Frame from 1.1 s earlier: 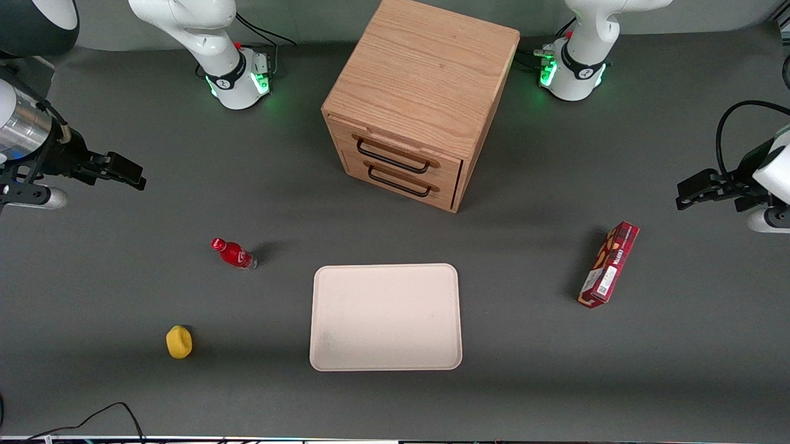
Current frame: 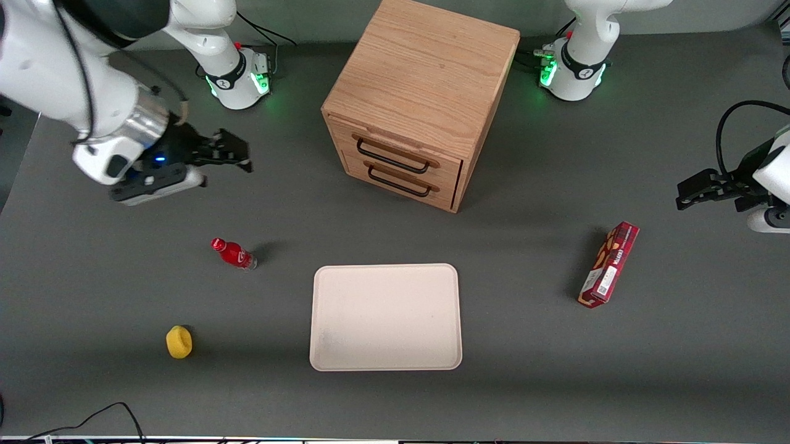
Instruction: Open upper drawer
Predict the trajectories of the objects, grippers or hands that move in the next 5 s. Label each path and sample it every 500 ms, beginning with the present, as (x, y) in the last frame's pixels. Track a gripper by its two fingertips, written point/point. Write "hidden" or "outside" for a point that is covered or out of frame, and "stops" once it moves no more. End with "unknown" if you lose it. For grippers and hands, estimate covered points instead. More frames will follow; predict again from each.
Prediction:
wooden upper drawer with black handle: (413, 110) (413, 110) (413, 110) (413, 110) (413, 110) (406, 126) (397, 145) (389, 162) (380, 178) (370, 195) (370, 196)
gripper: (209, 182)/(251, 169) (311, 192)/(345, 164) (362, 183)/(389, 151) (369, 188)/(393, 157) (372, 193)/(393, 161) (361, 212)/(380, 179) (344, 232)/(364, 199) (327, 252)/(350, 220) (307, 272)/(332, 240) (298, 284)/(323, 251) (290, 289)/(317, 257)

